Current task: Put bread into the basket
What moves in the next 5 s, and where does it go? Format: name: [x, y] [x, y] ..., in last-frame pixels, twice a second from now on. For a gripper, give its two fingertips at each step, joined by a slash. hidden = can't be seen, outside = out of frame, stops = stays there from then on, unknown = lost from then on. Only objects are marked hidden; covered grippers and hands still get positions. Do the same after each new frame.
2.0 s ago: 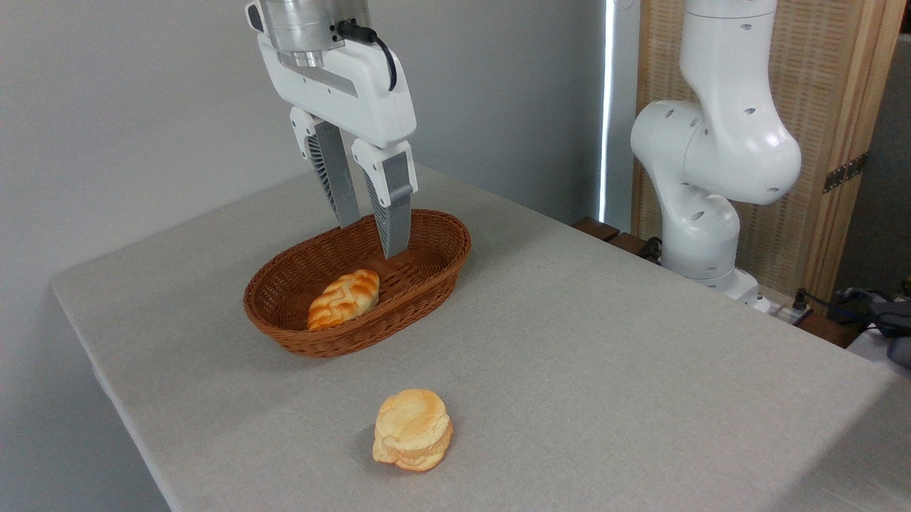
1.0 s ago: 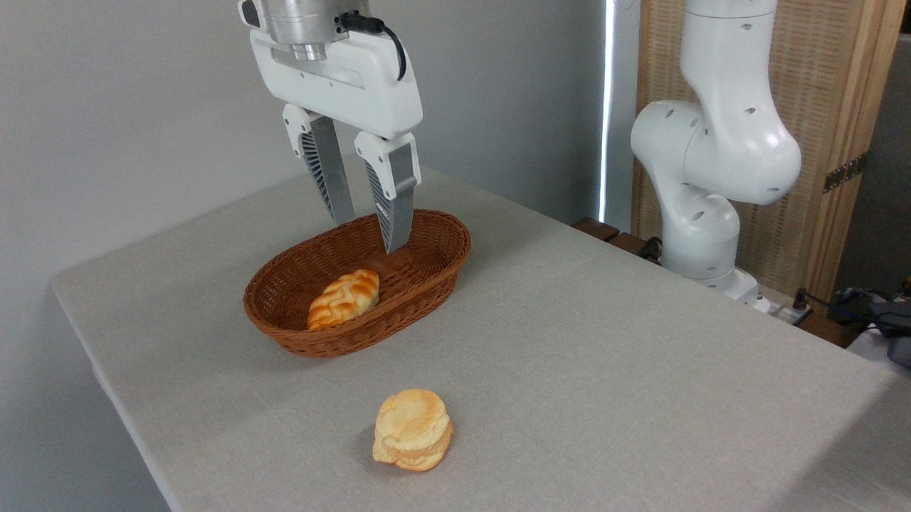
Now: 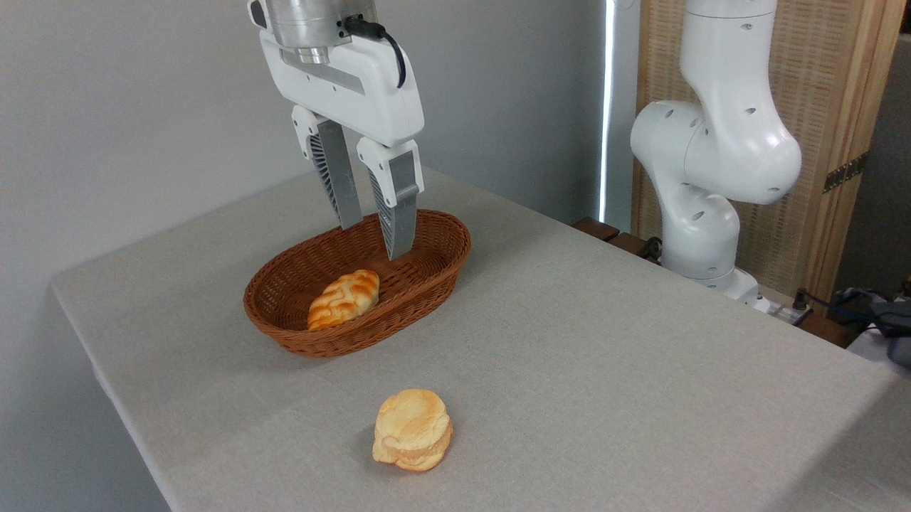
robot gripper: [350, 226]/[399, 257] [357, 273]/[405, 306] [363, 320]/[411, 354] [369, 357]/[417, 397] [386, 380]/[436, 418] [396, 392]/[439, 431] [412, 397]/[443, 443] [410, 404]/[438, 453] [403, 411]/[431, 462] [397, 417]/[423, 468] [393, 412]/[417, 462]

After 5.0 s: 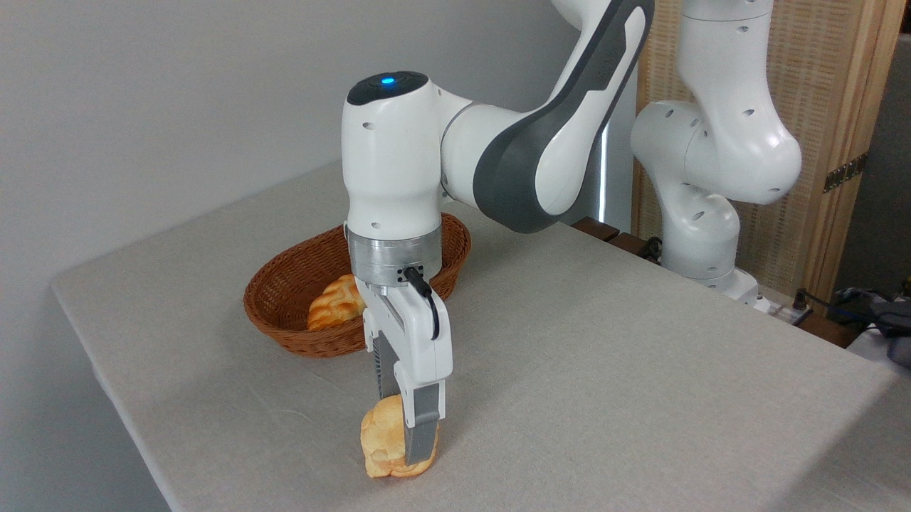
round pale layered bread: [399, 437] [399, 438] [336, 265] [352, 203] [384, 233] [394, 240] [404, 247] stops
robot gripper: [393, 412]/[417, 462] [396, 420]/[413, 454] [336, 252]/[353, 280] [353, 198]/[360, 216] [389, 226]/[390, 246] [396, 226]/[396, 249] [404, 226]/[402, 252] [378, 216]/[378, 244] [367, 217]/[380, 246] [362, 222]/[390, 250] [357, 227]/[401, 255]

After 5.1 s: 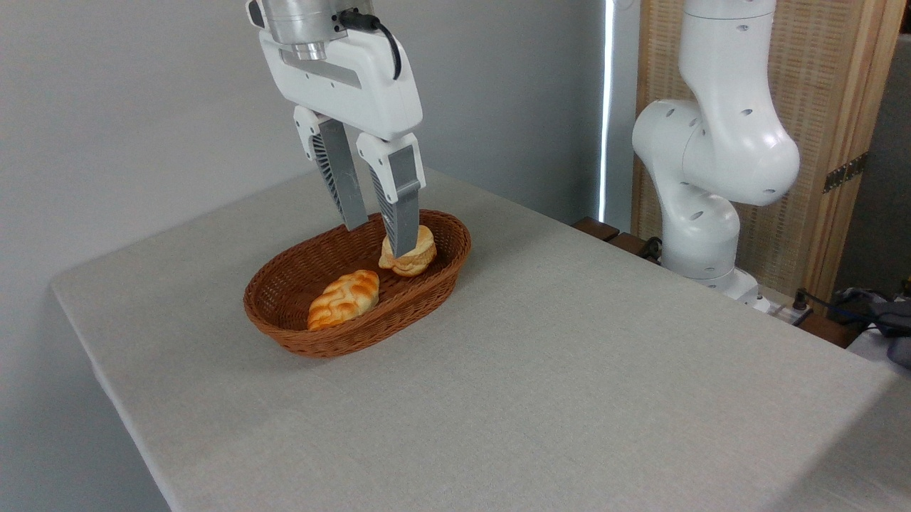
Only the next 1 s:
robot gripper: [356, 228]/[403, 256] [346, 224]/[393, 252] [336, 220]/[383, 248]

